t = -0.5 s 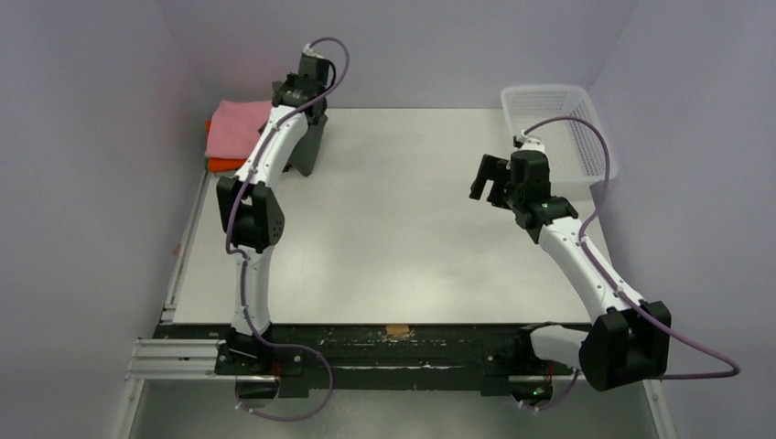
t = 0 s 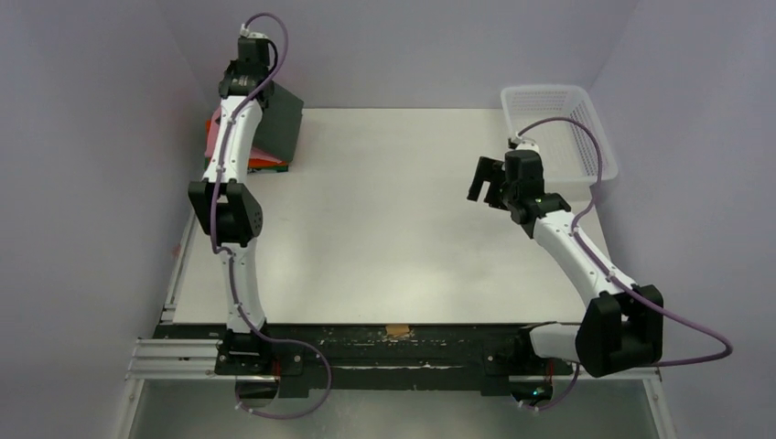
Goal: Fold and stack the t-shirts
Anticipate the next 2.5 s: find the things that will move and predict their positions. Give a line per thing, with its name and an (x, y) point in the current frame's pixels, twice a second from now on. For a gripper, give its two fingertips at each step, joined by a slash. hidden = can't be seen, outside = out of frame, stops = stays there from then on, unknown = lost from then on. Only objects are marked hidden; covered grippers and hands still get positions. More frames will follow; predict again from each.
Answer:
dark gray folded t-shirt: (272, 121) (260, 126) (256, 126) stops
robot's left gripper: (243, 96)/(243, 96) (224, 117)/(224, 117) (206, 120)/(220, 118) (197, 123)/(230, 113) (270, 162)/(300, 151) (273, 248)/(304, 236)
robot's right gripper: (471, 189)/(503, 196) (469, 190)/(500, 198) (467, 191)/(498, 198) (470, 188)/(501, 195) (486, 195)/(519, 206) (490, 215)/(522, 227)

